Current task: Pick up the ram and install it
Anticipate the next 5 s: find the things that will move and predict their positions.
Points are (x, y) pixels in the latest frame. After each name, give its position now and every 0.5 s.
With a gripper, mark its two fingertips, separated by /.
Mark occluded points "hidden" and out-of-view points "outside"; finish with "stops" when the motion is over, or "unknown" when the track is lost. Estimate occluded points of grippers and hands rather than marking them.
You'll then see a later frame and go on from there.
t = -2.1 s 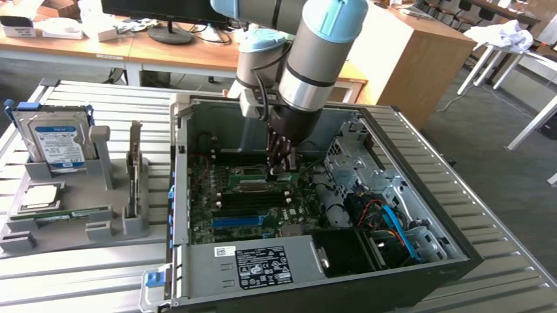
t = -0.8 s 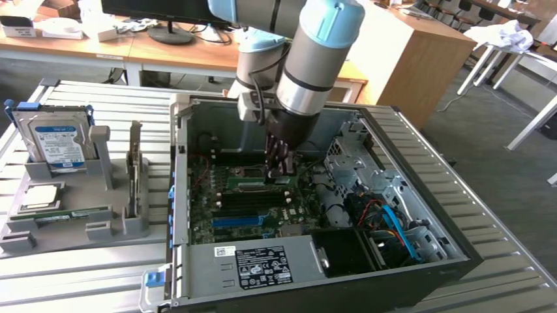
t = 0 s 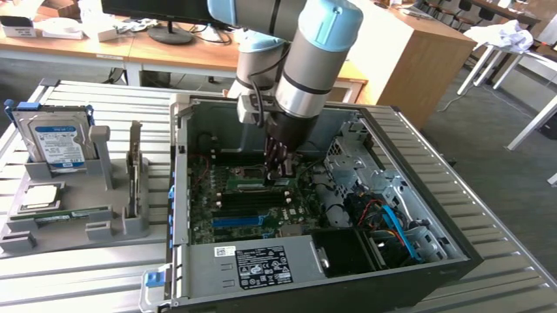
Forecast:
green RAM stick: (260, 184) (260, 185) (259, 187) (258, 188) (257, 189) (257, 191) stops
gripper: (267, 183)/(267, 184) (267, 185)/(267, 186) (266, 186)/(266, 187) (266, 188)/(266, 188) (265, 189)/(265, 190) (265, 190)/(265, 191) (265, 191)/(265, 192) stops

